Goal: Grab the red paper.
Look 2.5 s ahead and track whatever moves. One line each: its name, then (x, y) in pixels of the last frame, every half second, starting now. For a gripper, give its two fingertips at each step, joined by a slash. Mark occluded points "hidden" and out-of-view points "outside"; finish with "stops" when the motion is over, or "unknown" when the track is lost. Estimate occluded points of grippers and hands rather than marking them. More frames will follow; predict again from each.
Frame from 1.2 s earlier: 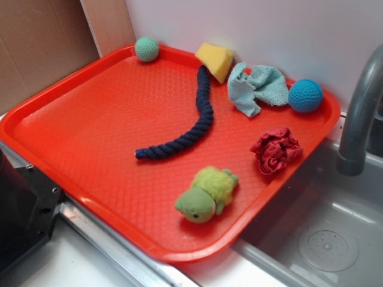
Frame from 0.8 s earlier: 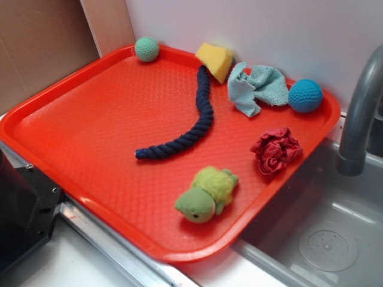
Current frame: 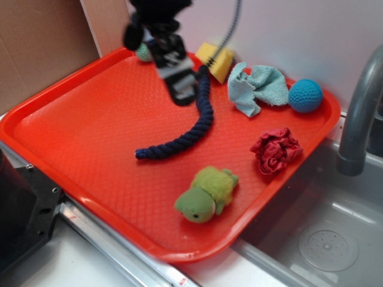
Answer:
crumpled red paper: (276, 151) (275, 150) (274, 149) (274, 148) (285, 140) (271, 143)
robot's right gripper: (175, 69)/(190, 97) (275, 143)/(272, 178) (274, 140)/(274, 175) (274, 140)/(274, 175) (305, 143)/(307, 171) (283, 153)/(284, 180)

